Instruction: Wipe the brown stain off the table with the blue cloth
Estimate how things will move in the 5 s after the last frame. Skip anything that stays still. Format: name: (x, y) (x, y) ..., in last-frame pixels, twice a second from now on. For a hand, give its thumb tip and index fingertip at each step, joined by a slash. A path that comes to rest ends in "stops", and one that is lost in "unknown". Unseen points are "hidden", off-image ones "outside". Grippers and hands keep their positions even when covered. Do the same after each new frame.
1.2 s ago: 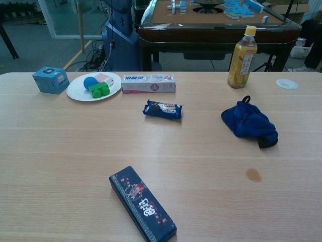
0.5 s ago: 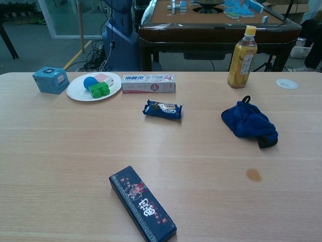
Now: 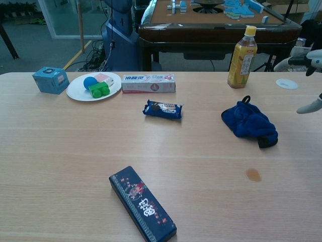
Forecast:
blue cloth: (250, 123) (250, 123) (250, 123) (250, 131) (253, 154) (258, 180) (257, 158) (258, 172) (258, 172) (256, 157) (246, 131)
five-fingered robot hand: (297, 111)/(275, 70) (265, 122)/(246, 88) (251, 126)/(239, 103) (250, 131)/(238, 111) (254, 152)/(238, 130) (261, 180)/(239, 157) (254, 157)/(237, 137) (256, 173)/(237, 151) (255, 172)/(236, 150) (250, 156)/(234, 136) (240, 130)/(228, 111)

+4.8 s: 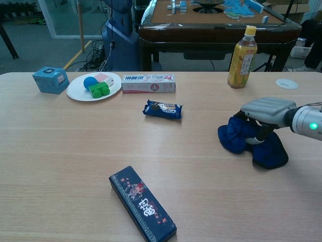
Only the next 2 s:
blue cloth: (253, 141) (236, 116) (244, 106) (239, 118) (237, 122)
five-fingered robot hand: (246, 140)/(232, 122) (231, 115)/(222, 95) (244, 106)/(235, 84) (262, 101)/(244, 63) outside

